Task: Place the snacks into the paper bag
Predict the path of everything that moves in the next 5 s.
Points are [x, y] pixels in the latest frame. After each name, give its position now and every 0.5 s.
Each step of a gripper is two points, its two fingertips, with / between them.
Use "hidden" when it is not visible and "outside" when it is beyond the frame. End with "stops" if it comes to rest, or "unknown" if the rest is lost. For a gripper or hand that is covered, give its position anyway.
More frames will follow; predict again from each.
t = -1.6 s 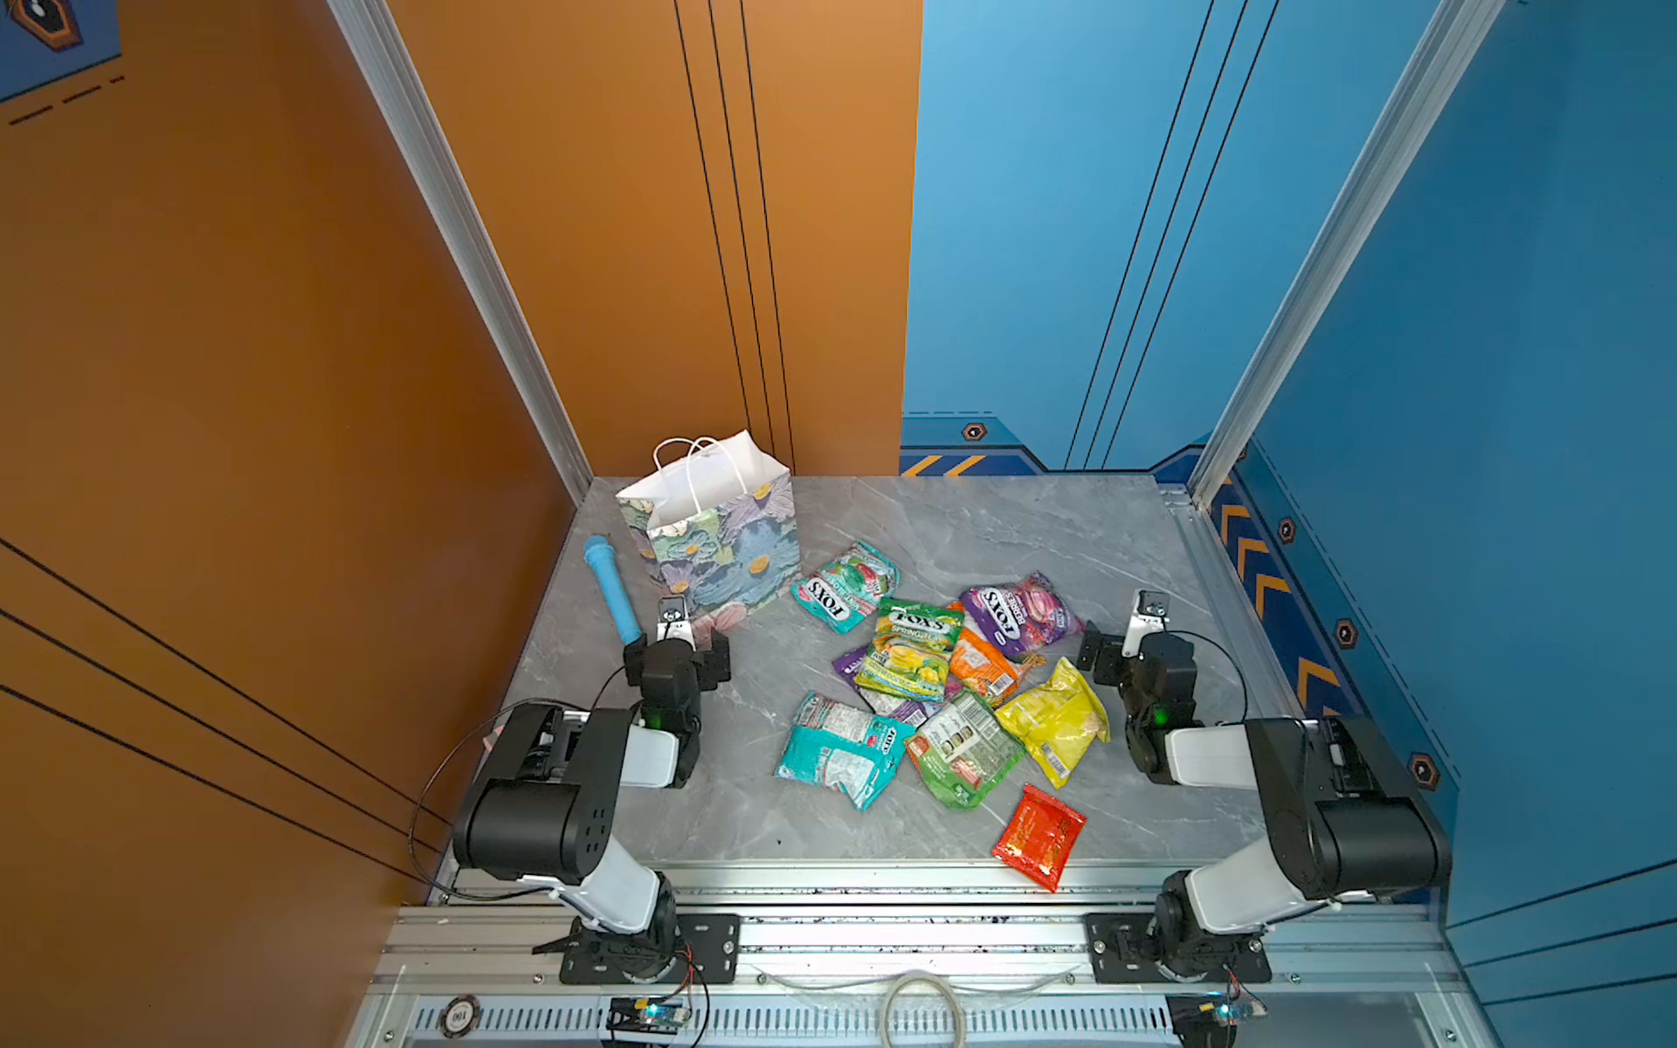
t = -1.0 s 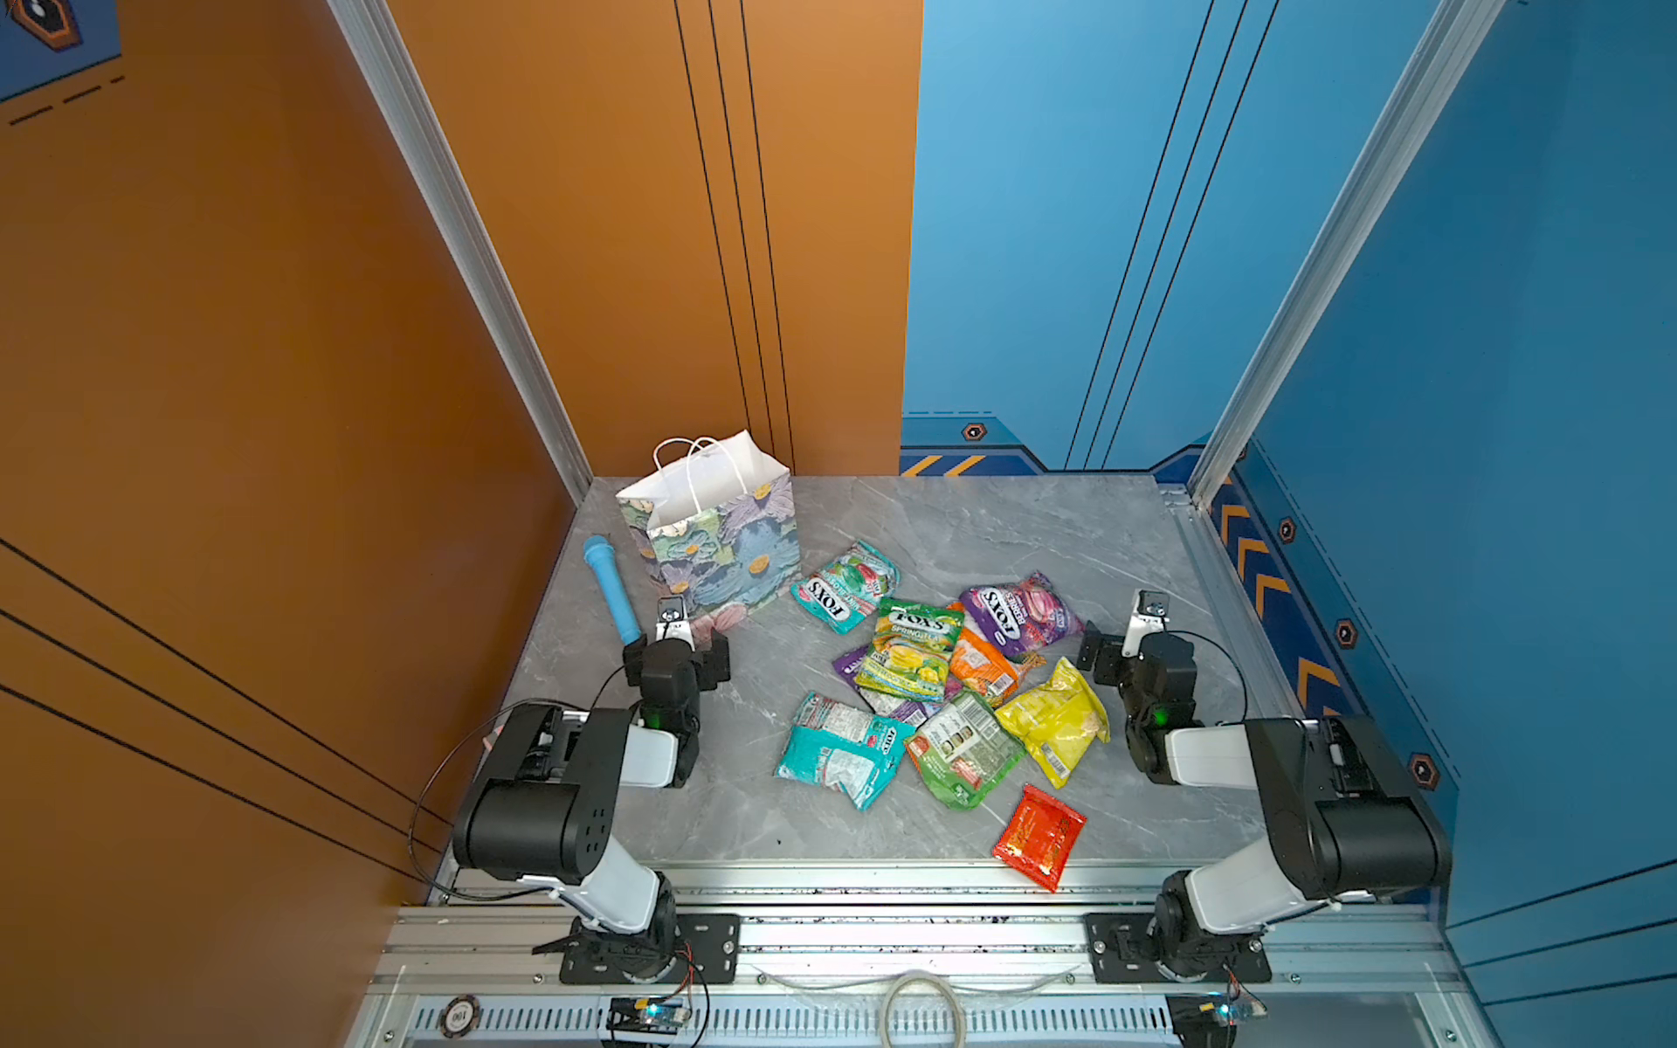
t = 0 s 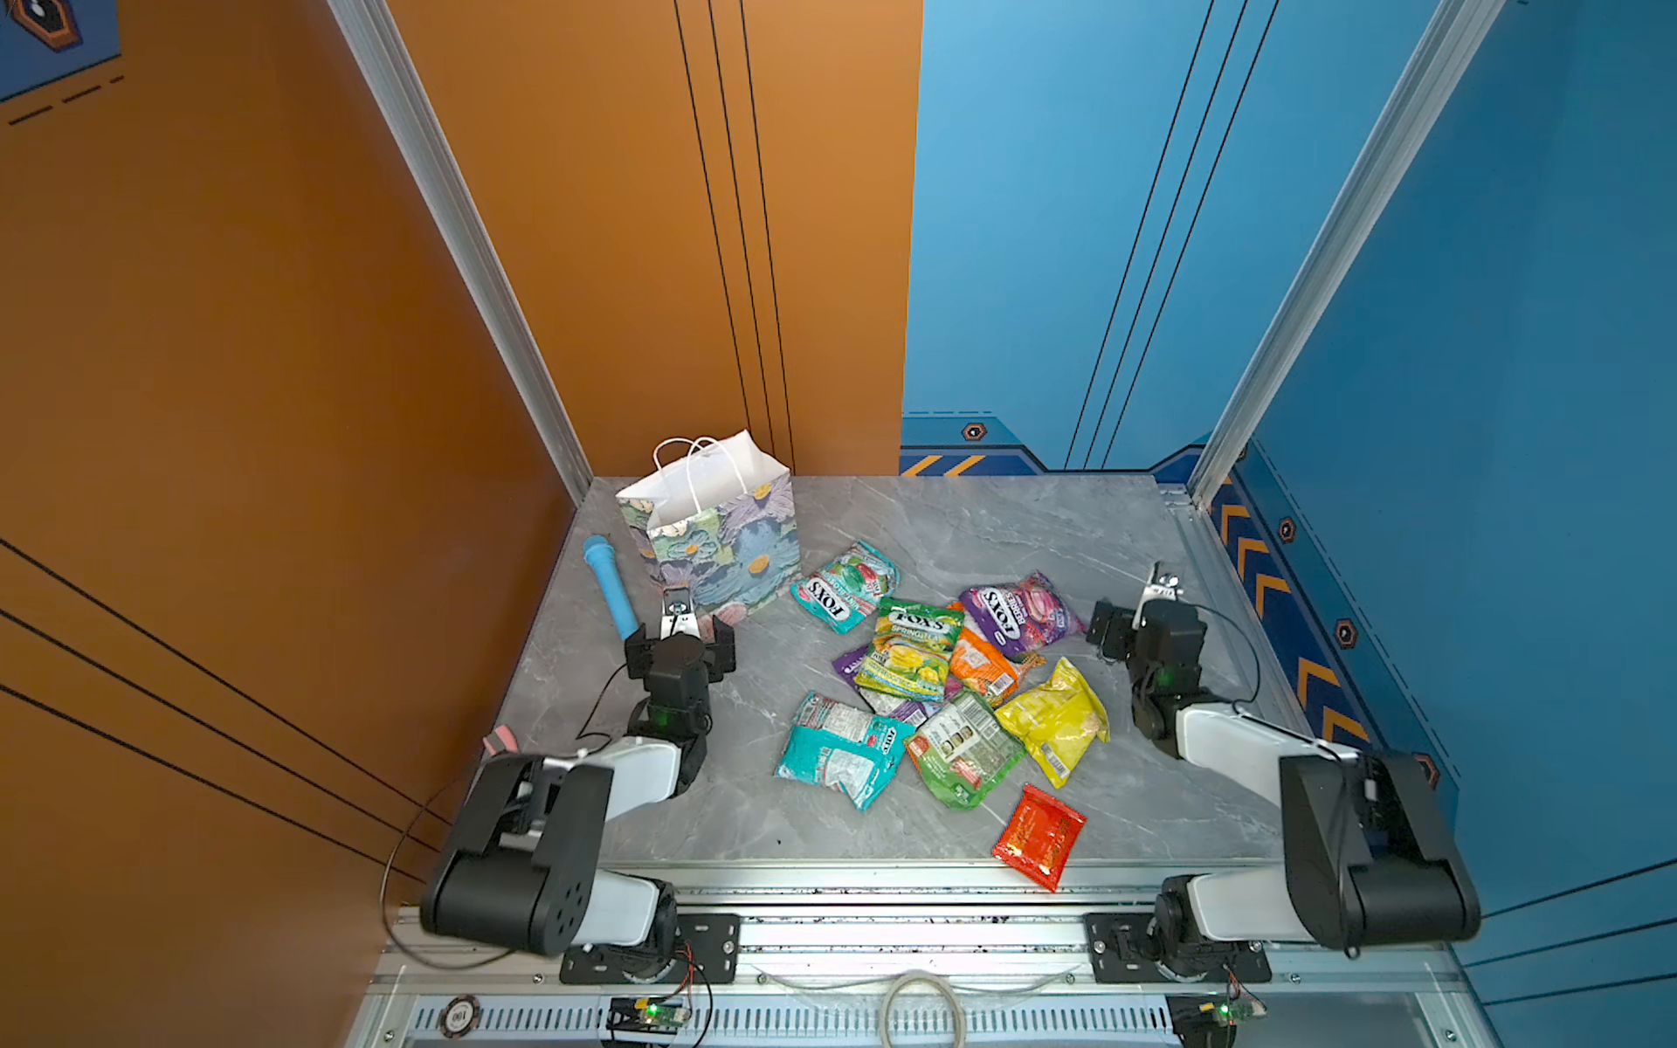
robot's left gripper: [647, 625]/[710, 616] [581, 573]/[653, 548] [560, 480]/[620, 463] [587, 472]/[644, 462] [611, 469]/[661, 469] [627, 457]/[675, 461] [625, 467]/[670, 473] [627, 486]/[670, 490] [628, 507]/[664, 510] [636, 535]/[671, 534] [632, 548]/[674, 544]
robot's right gripper: [1104, 605]/[1172, 618] [1105, 547]/[1163, 577] [1062, 553]/[1117, 577] [1061, 563]/[1116, 587] [1058, 570]/[1112, 594] [1055, 574]/[1109, 598] [1054, 575]/[1107, 599] [1049, 576]/[1101, 600] [1047, 577]/[1099, 602] stops

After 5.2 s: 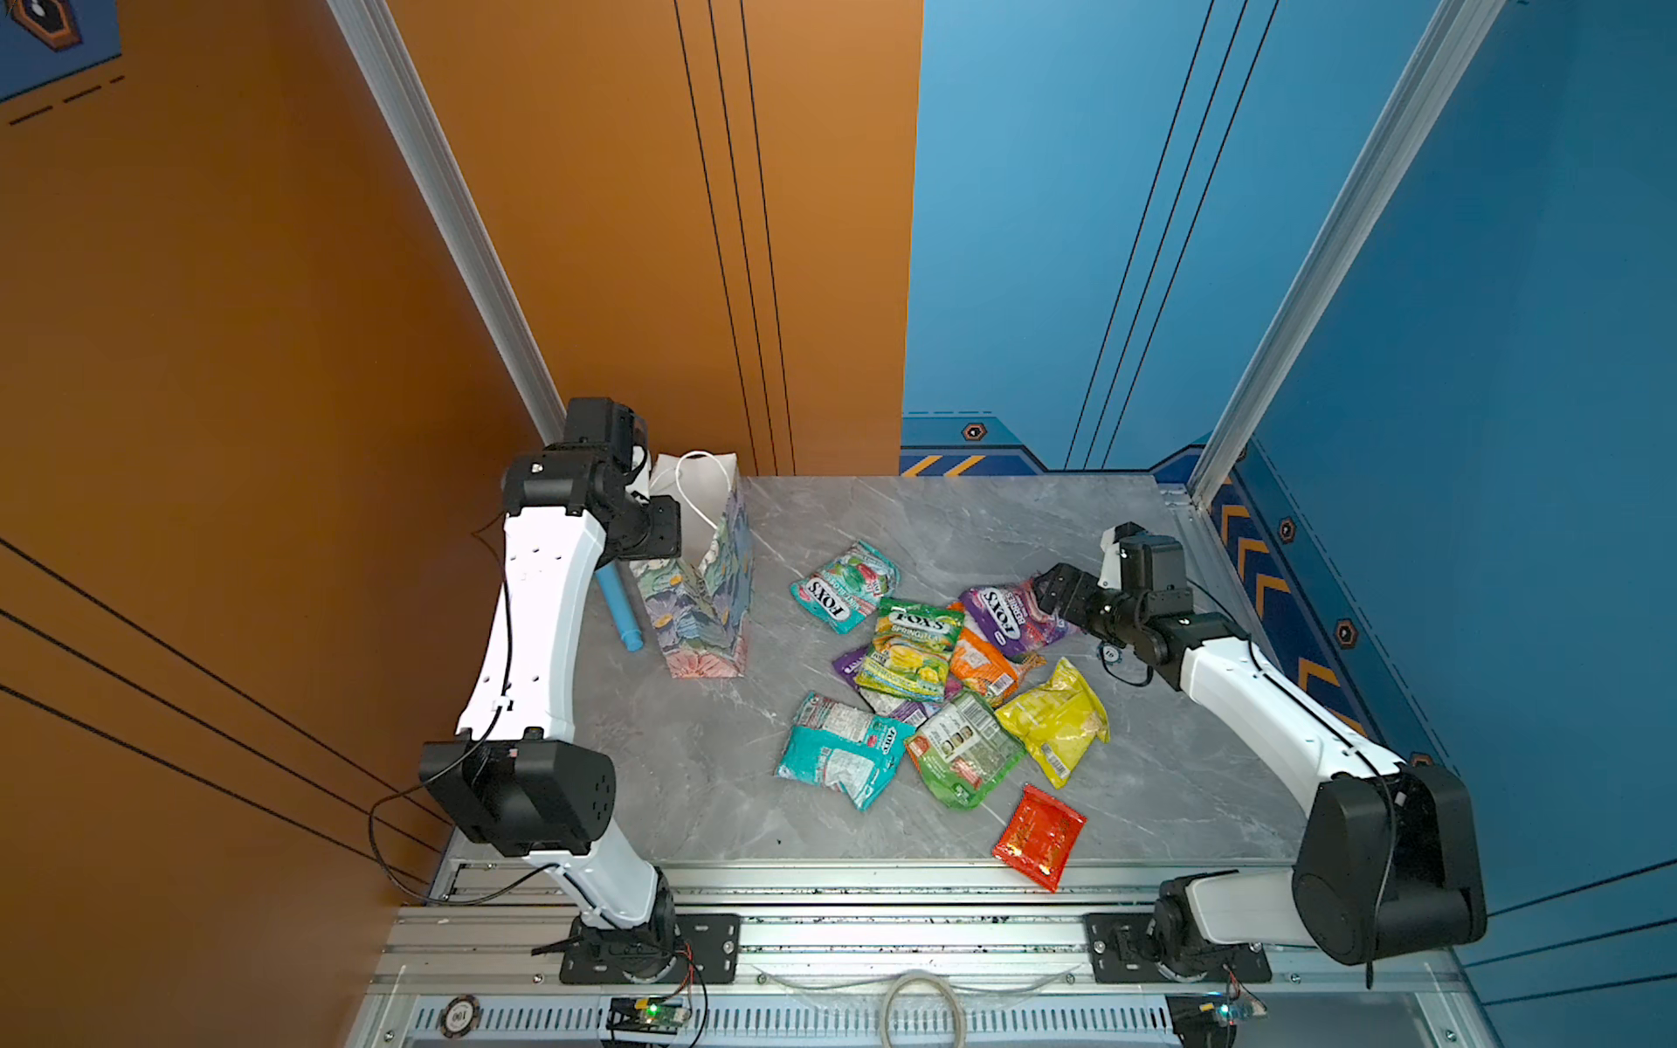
floral paper bag: [694, 566] [694, 566] [694, 566] [696, 569] [706, 581] [732, 598] [745, 606] stops
robot's left gripper: [631, 543]/[675, 539] [612, 545]/[655, 539] [631, 537]/[650, 533] [647, 544]/[648, 544] [663, 557]/[663, 557] [682, 571]/[682, 571] [704, 586]/[704, 586] stops
robot's right gripper: [1034, 584]/[1083, 608] [1022, 588]/[1071, 610] [999, 598]/[1047, 616] [965, 606]/[1010, 620] [934, 622]/[973, 634] [930, 636]/[967, 652] [923, 640]/[959, 659] [919, 642]/[944, 659] [921, 643]/[943, 658] [913, 649]/[932, 664] [914, 624]/[917, 626]

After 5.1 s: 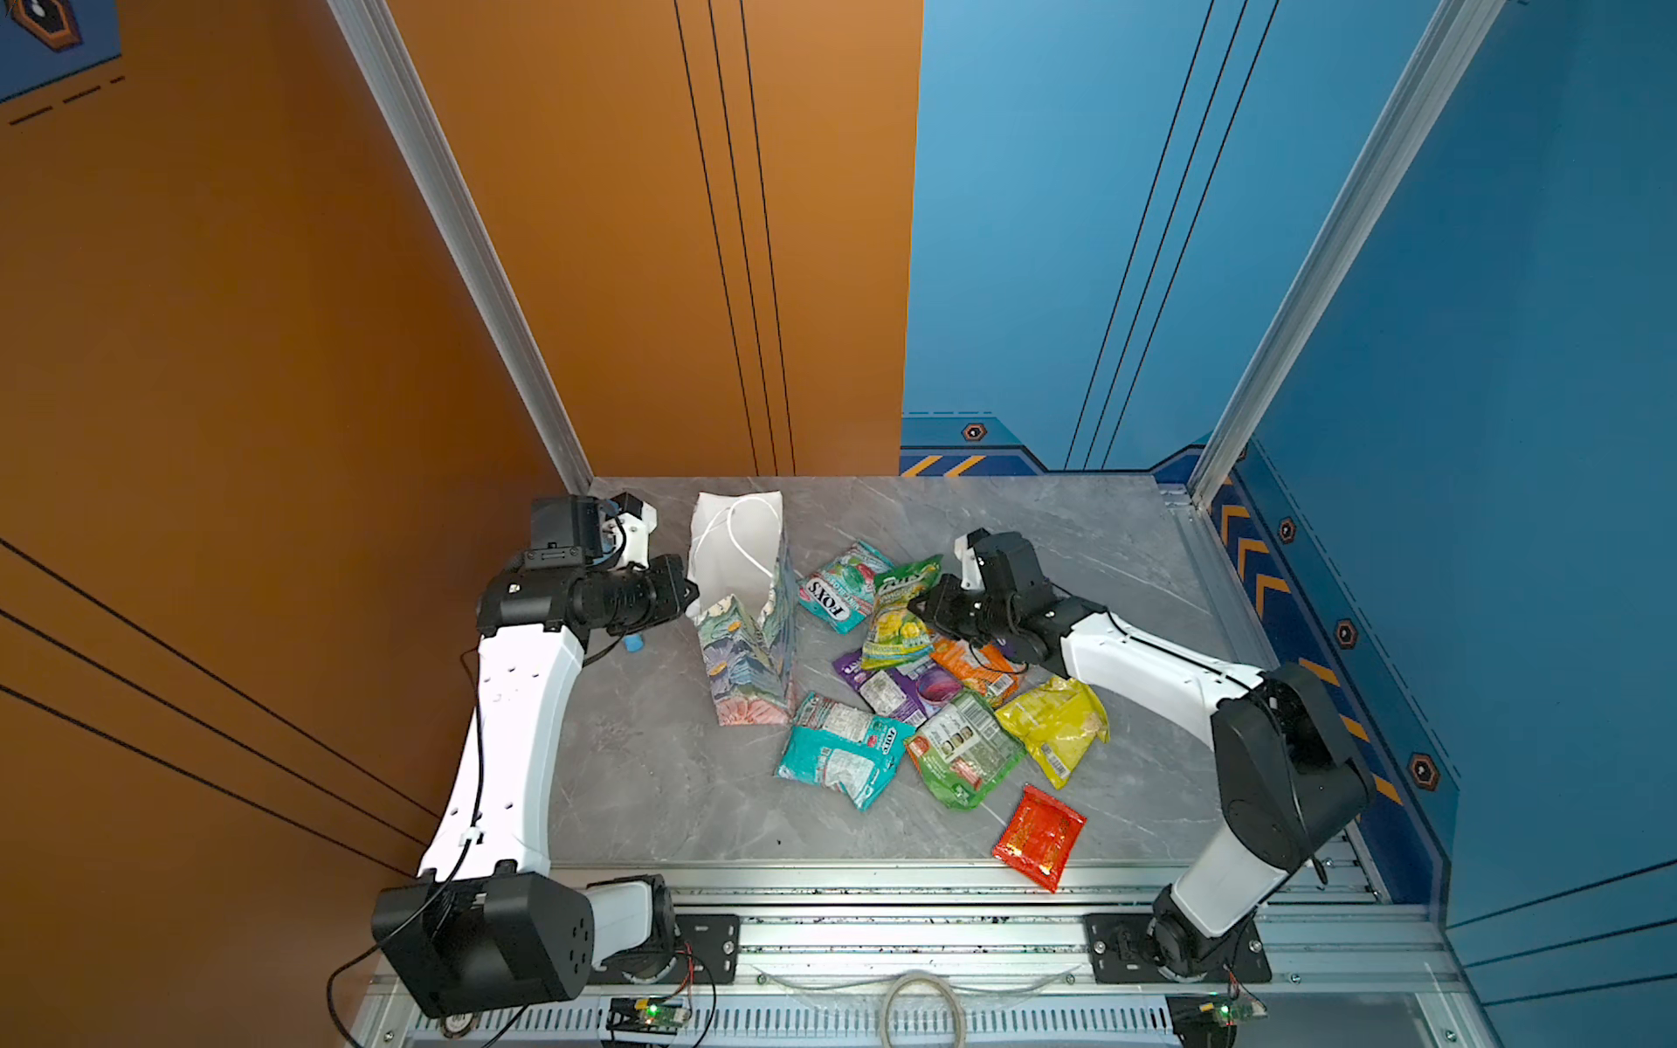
green and yellow candy packet: [901, 613] [878, 498] [806, 424] [756, 423] [753, 435] [776, 440] [776, 466] [746, 466] [737, 488] [741, 532] [742, 533]
robot's right gripper: [911, 607]/[914, 609] [889, 497]/[893, 498] [822, 408]/[827, 409] [758, 433]/[762, 433] [757, 448]/[763, 447] [778, 447]/[784, 447] [774, 481]/[780, 479] [750, 479]/[756, 477] [738, 498]/[744, 497] [745, 530]/[750, 528] [744, 536]/[749, 534]

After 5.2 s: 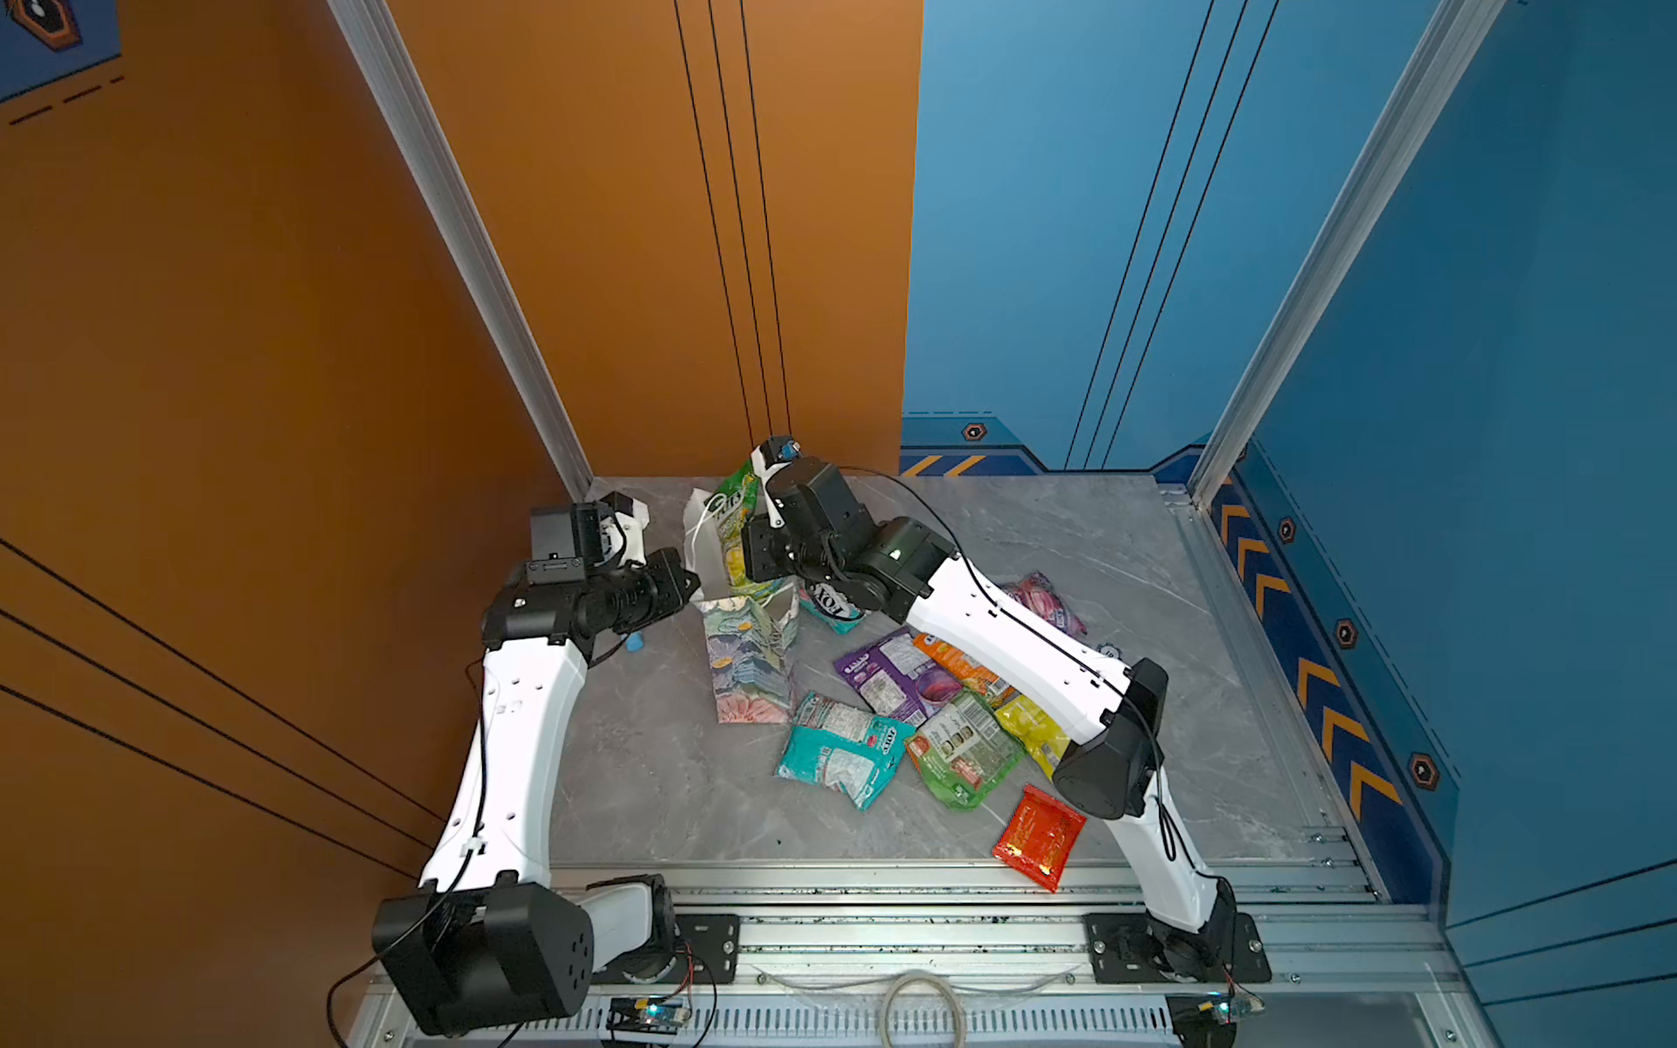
large teal snack packet: [844, 749] [844, 749] [844, 749] [844, 749] [844, 749] [844, 749] [844, 749] [831, 752] [831, 752] [846, 725] [864, 694]
robot's right gripper: [745, 533]/[750, 532] [721, 521]/[755, 516] [822, 503]/[855, 500] [937, 625]/[967, 628] [969, 639]/[999, 645] [899, 705]/[927, 701] [874, 731]/[901, 724] [870, 732]/[874, 732] [852, 717]/[875, 709] [842, 732]/[866, 722] [851, 719]/[853, 719]

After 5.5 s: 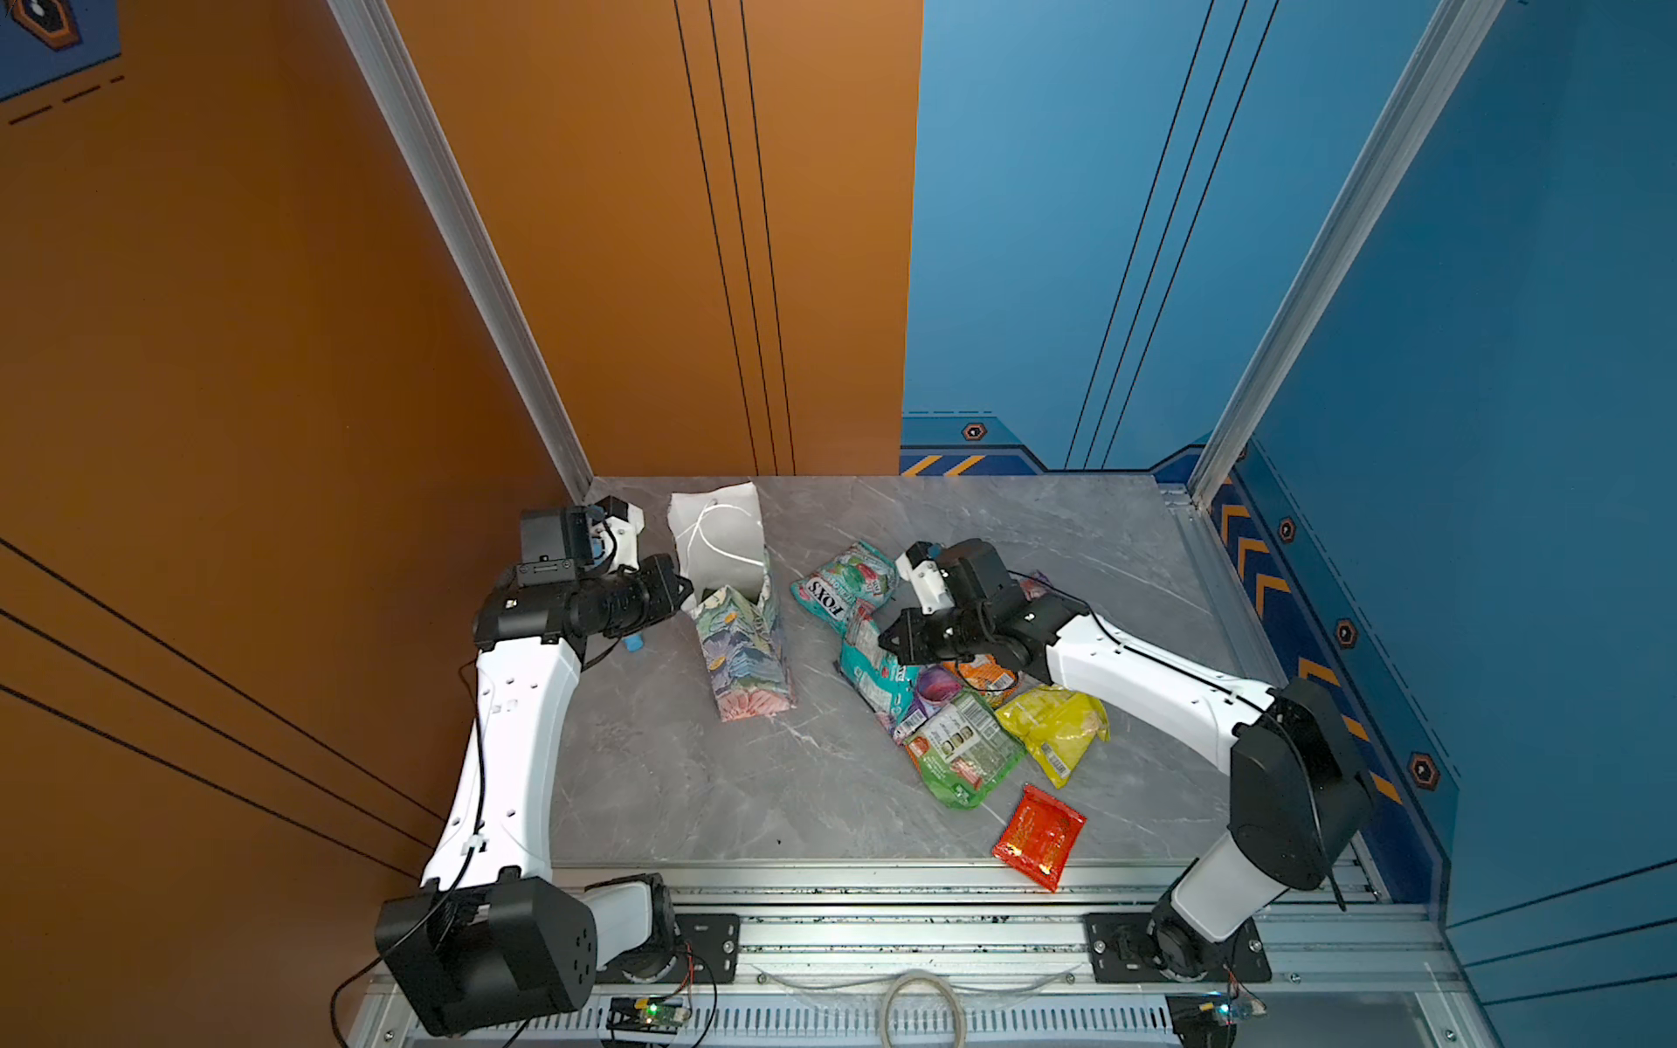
floral paper bag: [731, 600] [731, 600] [731, 600] [731, 600] [731, 600] [731, 600] [731, 600] [731, 600] [736, 602] [763, 599] [779, 598]
large teal snack packet: [880, 665] [907, 684] [908, 686] [901, 686] [901, 686] [901, 686] [903, 680] [909, 658] [893, 566] [845, 480] [809, 439]
robot's left gripper: [690, 584]/[690, 583] [691, 583]/[691, 583] [693, 583]/[693, 583] [694, 583]/[694, 583] [694, 583]/[694, 582] [694, 583]/[694, 583] [694, 583]/[694, 583] [695, 583]/[695, 583] [699, 583]/[700, 583] [736, 577]/[736, 577] [751, 578]/[751, 578]
robot's right gripper: [879, 643]/[881, 643] [947, 683]/[957, 688] [934, 668]/[958, 681] [921, 678]/[934, 685] [941, 659]/[943, 660] [925, 667]/[949, 675] [927, 672]/[928, 672] [923, 636]/[924, 637] [907, 558]/[908, 558] [861, 465]/[863, 465] [821, 406]/[823, 406]

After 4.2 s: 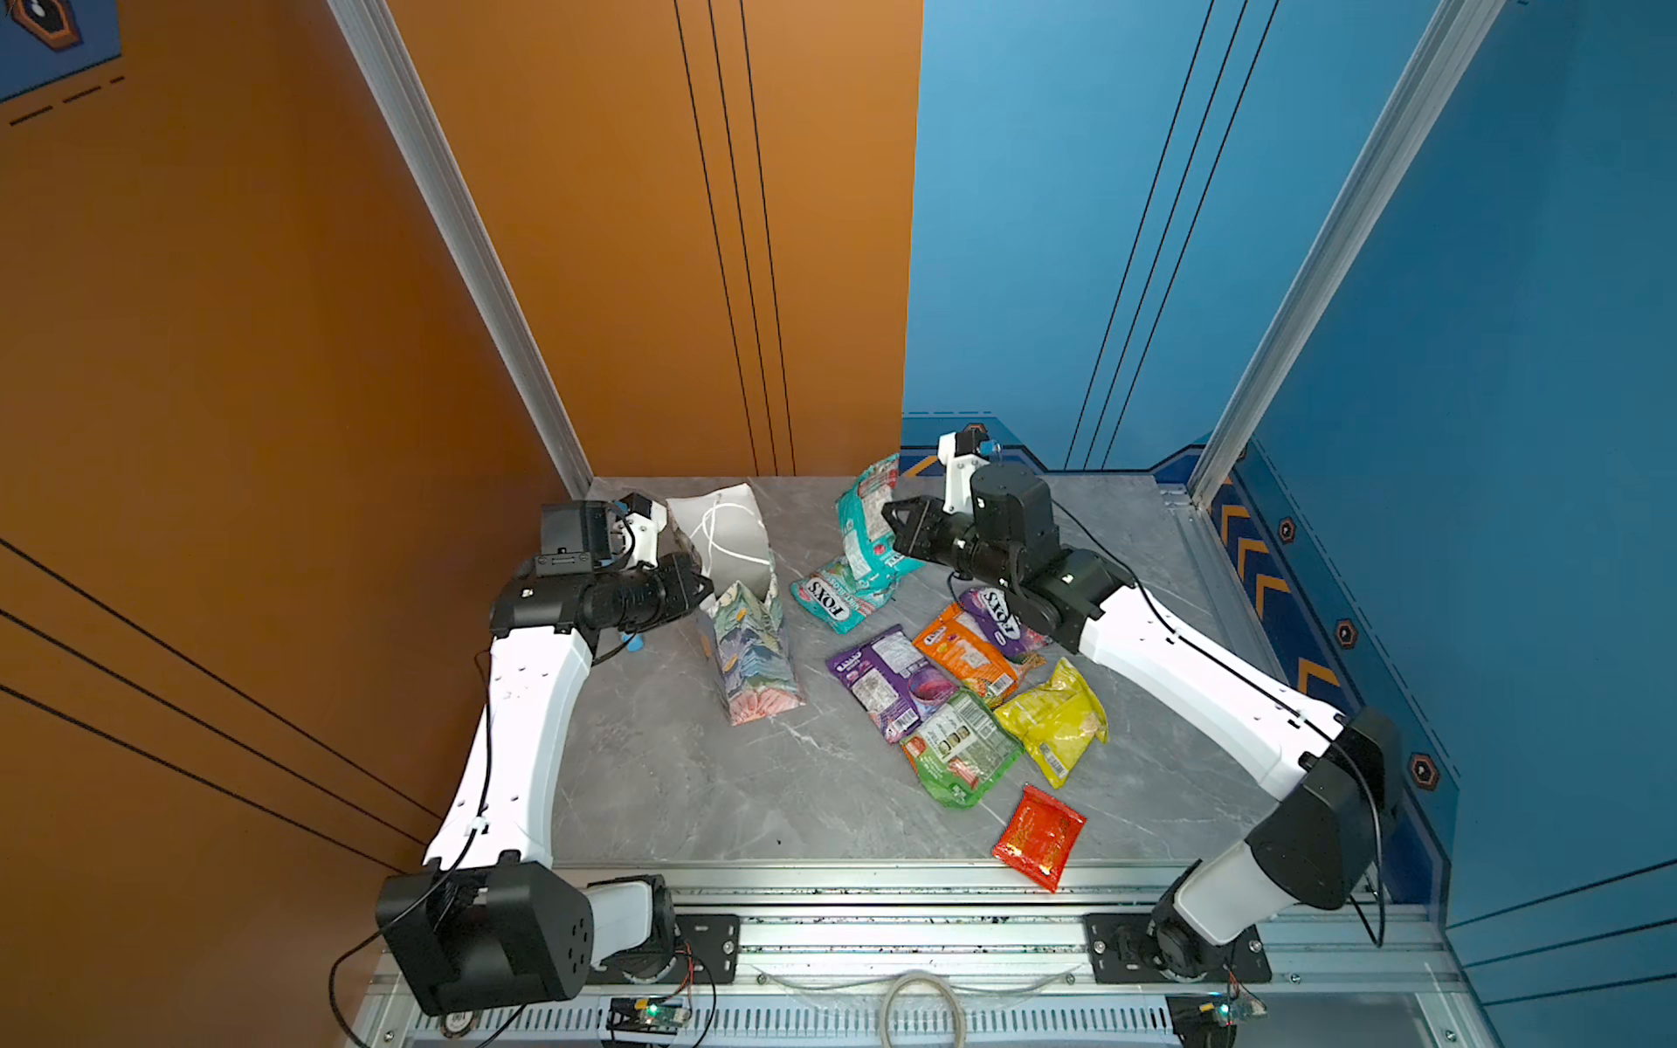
floral paper bag: [739, 603] [778, 597] [780, 599] [770, 600] [756, 600] stops
large teal snack packet: [875, 524] [825, 451] [797, 432] [790, 441] [791, 466] [776, 486] [752, 509] [740, 532] [733, 550] [731, 558] hidden
robot's left gripper: [711, 583]/[711, 583] [750, 578]/[750, 578] [751, 578]/[751, 578] [738, 579]/[738, 579] [716, 579]/[716, 579] stops
robot's right gripper: [886, 510]/[888, 510] [837, 439]/[839, 439] [808, 401]/[809, 401] [782, 440]/[784, 440] [803, 450]/[805, 450] [784, 476]/[786, 475] [749, 501]/[751, 501] [738, 526]/[740, 525] [727, 539]/[729, 539] [724, 518]/[752, 519] [842, 486]/[874, 489]

